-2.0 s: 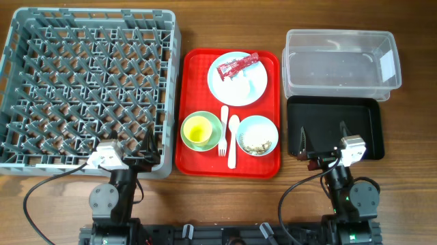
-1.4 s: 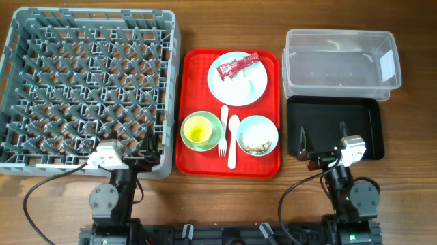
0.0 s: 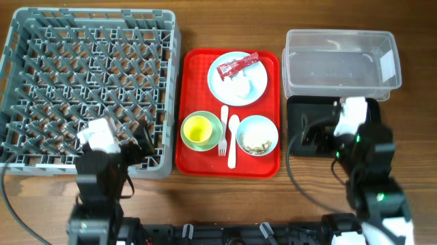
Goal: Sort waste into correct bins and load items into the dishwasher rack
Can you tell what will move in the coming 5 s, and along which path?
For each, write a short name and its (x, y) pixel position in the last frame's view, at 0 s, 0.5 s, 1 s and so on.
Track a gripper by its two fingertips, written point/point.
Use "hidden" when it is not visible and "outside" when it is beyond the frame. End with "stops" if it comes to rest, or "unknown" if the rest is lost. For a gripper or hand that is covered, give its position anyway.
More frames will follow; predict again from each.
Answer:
crumpled white napkin: (240, 85) (240, 85) (240, 85) (243, 82) (257, 69) (272, 55) (313, 71) hidden hidden (313, 71) (313, 71)
red wrapper: (238, 65) (238, 65) (238, 65) (238, 65) (238, 65) (238, 65) (238, 65) (238, 65) (238, 65) (238, 65) (251, 71)
robot's right gripper: (304, 114)/(340, 112) (289, 89)/(324, 83) (240, 59)/(273, 50) (228, 83)/(250, 80) (240, 87)/(244, 87) (285, 52)/(286, 52) (298, 37)/(319, 47) (242, 26)/(267, 38) (232, 38)/(259, 55) (229, 61)/(247, 73) (244, 73)/(244, 73)

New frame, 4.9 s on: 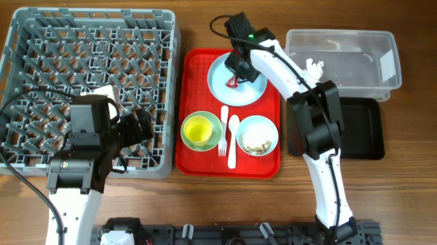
red wrapper: (236, 73) (309, 62) stops
light blue bowl: (257, 135) (257, 135) (257, 135) (257, 135) (257, 135) (257, 135) (259, 138) (265, 126) (296, 119) (315, 115) (326, 107)
rice and food scraps: (257, 141) (257, 141) (257, 141) (257, 141) (257, 141) hidden (259, 146) (265, 133) (299, 124) (319, 128) (329, 129)
robot's right gripper: (241, 72)/(241, 73) (321, 41)/(321, 41) (331, 37)/(349, 59) (289, 77)/(321, 80) (245, 133)/(270, 125) (236, 145)/(245, 143) (241, 147)/(244, 146) (243, 135)/(244, 134) (293, 104)/(293, 104) (312, 108)/(312, 109) (342, 95)/(341, 96)

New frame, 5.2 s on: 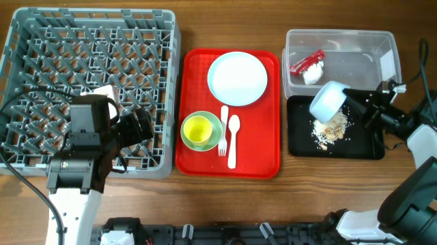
light blue bowl: (328, 101) (330, 97) (311, 70) (324, 31) (308, 27) (263, 65) (242, 86) stops
yellow cup: (198, 130) (198, 130) (198, 130) (198, 130) (198, 130) (198, 130) (198, 130) (199, 130) (216, 109) (229, 89) (232, 79)
robot's left gripper: (108, 128)/(144, 117) (108, 128)/(144, 117) (108, 128)/(144, 117) (108, 127)/(144, 117) (108, 127)/(144, 117) (108, 127)/(144, 117) (108, 127)/(144, 117) (108, 127)/(144, 117) (110, 127)/(145, 117) (175, 87)/(192, 85) (209, 80)/(210, 97)
robot's right gripper: (344, 91)/(344, 91) (347, 87)/(347, 87) (324, 66)/(324, 66) (334, 24)/(334, 25) (314, 15)/(315, 15) (232, 76)/(233, 76) (222, 86)/(235, 82) (203, 126)/(215, 123) (219, 130)/(220, 129) (245, 82)/(246, 82) (232, 83)/(232, 83)

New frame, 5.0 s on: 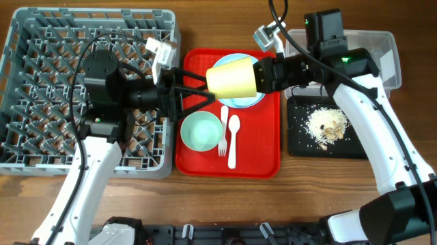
yellow cup: (232, 79) (231, 79) (230, 80) (222, 80) (197, 82) (153, 92) (110, 121) (108, 129) stops
green bowl: (201, 131) (201, 131) (201, 131) (201, 131) (201, 131) (201, 131) (201, 131) (201, 131) (201, 131) (202, 128) (203, 120)
robot's left gripper: (208, 81)/(210, 97) (221, 80)/(221, 97) (222, 76)/(223, 87) (221, 78)/(223, 84) (193, 89)/(200, 90) (119, 116)/(134, 111) (93, 137)/(109, 129) (89, 139)/(122, 122) (145, 111)/(179, 105) (203, 133)/(229, 139) (219, 127)/(219, 127)
robot's right gripper: (232, 83)/(232, 83) (231, 84)/(231, 84) (230, 85)/(230, 85) (230, 86)/(230, 86) (251, 87)/(251, 87) (283, 86)/(289, 87) (287, 89)/(310, 89) (288, 91)/(310, 92) (288, 95)/(311, 96) stops

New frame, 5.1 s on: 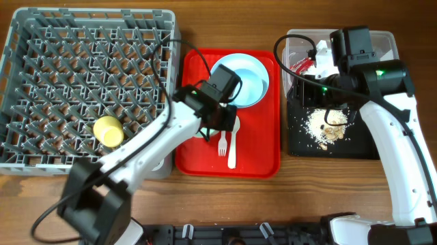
light blue bowl: (242, 86) (242, 86) (242, 86) (242, 86) (242, 86) (242, 86) (242, 86) (229, 89) (219, 90) (183, 64) (136, 32)
green bowl: (203, 118) (150, 69) (142, 65) (135, 73) (125, 82) hidden (123, 84) stops
light blue plate: (239, 81) (239, 81) (239, 81) (239, 81) (239, 81) (239, 81) (239, 81) (223, 86) (212, 89) stops
white plastic fork: (223, 131) (223, 131) (223, 131) (223, 131) (223, 131) (223, 131) (223, 131) (223, 138) (223, 144) stops
robot's left gripper: (221, 117)/(221, 117) (156, 61)/(156, 61) (146, 61)/(146, 61) (131, 75)/(131, 73) (112, 105)/(121, 85) (143, 88)/(172, 82) (227, 73)/(257, 85) (230, 102)/(242, 107) (235, 99)/(236, 100) (201, 48)/(201, 48) (139, 27)/(139, 27)
robot's right gripper: (289, 97)/(311, 98) (289, 97)/(311, 98) (289, 97)/(311, 98) (289, 98)/(311, 99) (290, 98)/(312, 99) (298, 99)/(324, 101) (313, 104)/(340, 114) stops

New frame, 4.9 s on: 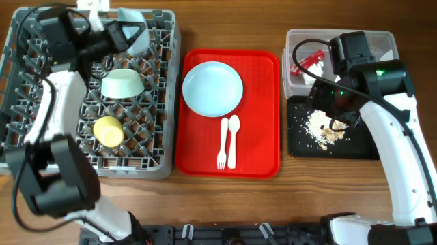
light blue bowl: (135, 31) (143, 35) (142, 34) (136, 45) (131, 49) stops
white plastic fork: (223, 144) (223, 144) (223, 144) (223, 144) (223, 144) (223, 144) (223, 144) (223, 144) (221, 144) (214, 144) (211, 144)
robot's left gripper: (142, 26)/(142, 26) (148, 26)/(148, 26) (147, 24)/(147, 24) (128, 43)/(128, 28) (109, 53)/(107, 34) (95, 74)/(109, 51) (162, 101)/(195, 92) (196, 114)/(230, 112) (200, 137)/(226, 136) (204, 144)/(218, 143) (211, 143)/(211, 143)
robot's right gripper: (313, 104)/(341, 114) (313, 104)/(341, 114) (313, 106)/(341, 116) (313, 106)/(341, 115) (313, 106)/(341, 116) (309, 104)/(345, 117) (328, 97)/(364, 112) (328, 99)/(363, 112) stops

